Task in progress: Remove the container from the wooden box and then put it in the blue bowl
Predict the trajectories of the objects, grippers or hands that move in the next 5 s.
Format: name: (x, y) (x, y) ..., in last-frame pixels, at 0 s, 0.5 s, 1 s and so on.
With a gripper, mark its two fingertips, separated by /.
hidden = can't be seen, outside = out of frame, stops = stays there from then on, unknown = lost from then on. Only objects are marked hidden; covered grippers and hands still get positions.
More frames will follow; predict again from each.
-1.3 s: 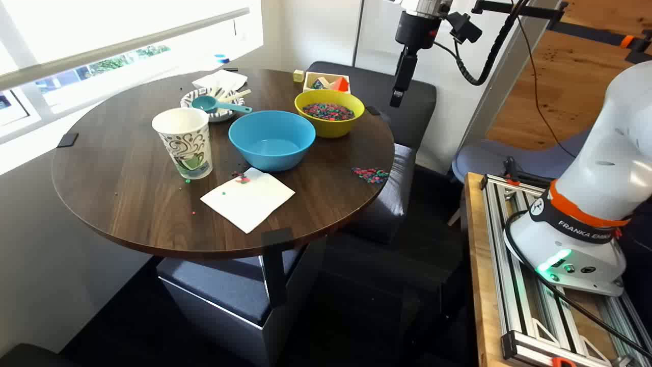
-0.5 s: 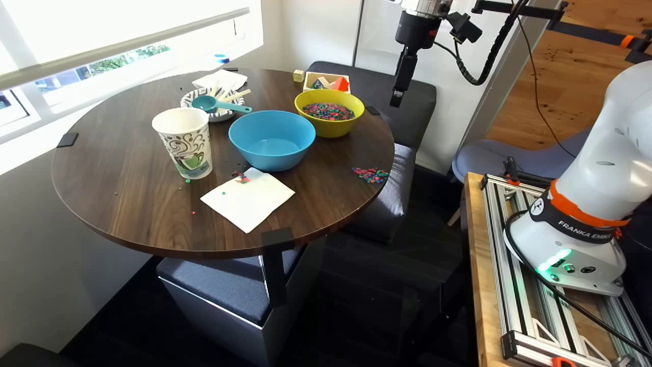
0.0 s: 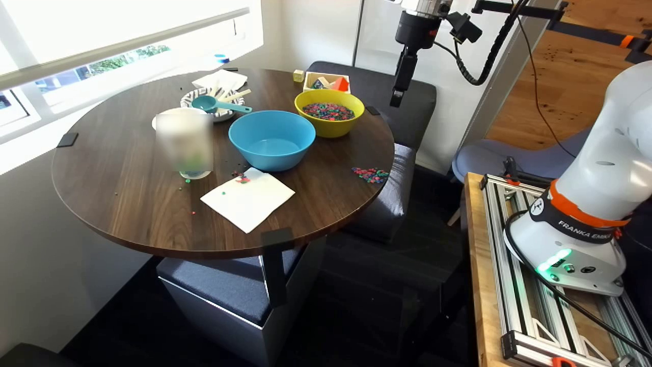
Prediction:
gripper: (396, 92)/(394, 106) (396, 92)/(394, 106) (396, 92)/(394, 106) (395, 91)/(393, 105) (375, 71)/(361, 80) (363, 65)/(345, 71) (331, 59)/(311, 66) (320, 62)/(300, 70) (352, 47)/(329, 55) (377, 62)/(350, 71) (378, 64)/(350, 73)

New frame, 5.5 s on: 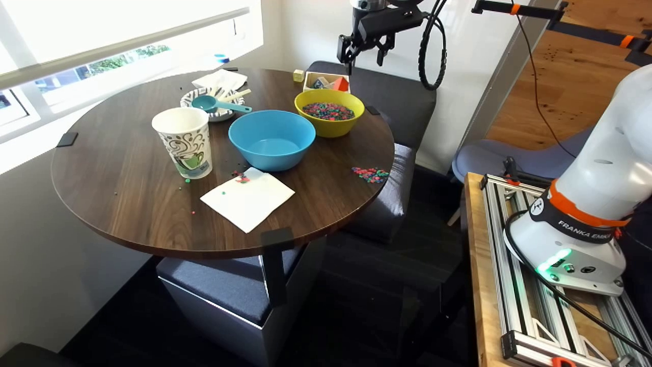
gripper: (378, 64)/(350, 73) (378, 64)/(350, 73) (377, 65)/(349, 74) (368, 76)/(341, 81) (356, 71)/(330, 74) (354, 75)/(328, 77) (350, 82)/(324, 82) (348, 86)/(321, 85) (342, 84)/(315, 82) (340, 82)/(312, 79) (339, 87)/(316, 85)

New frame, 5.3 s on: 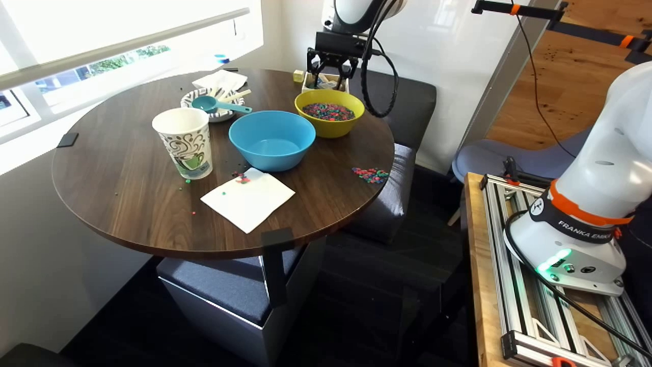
small spice bottle with brown cap: (321, 87) (321, 87) (321, 87) (321, 87) (321, 87) (321, 86) (319, 75) (315, 56) (319, 66) (298, 82) (272, 99)
gripper: (337, 88)/(316, 85) (328, 87)/(318, 86) (343, 86)/(317, 83) (343, 85)/(315, 77) (333, 90)/(314, 83) (329, 90)/(317, 87) (329, 75)/(317, 71) (326, 57)/(310, 54) (329, 65)/(310, 64) (318, 77)/(297, 76) (284, 103)/(259, 101)

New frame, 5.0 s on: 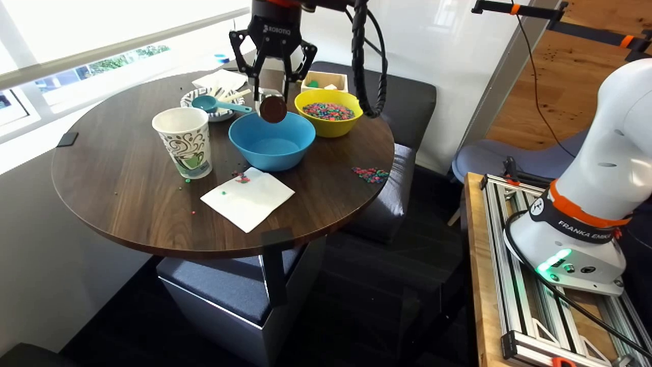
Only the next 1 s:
small spice bottle with brown cap: (272, 99) (269, 132) (274, 140)
gripper: (284, 103)/(259, 101) (279, 128)/(257, 128) (293, 123)/(257, 125)

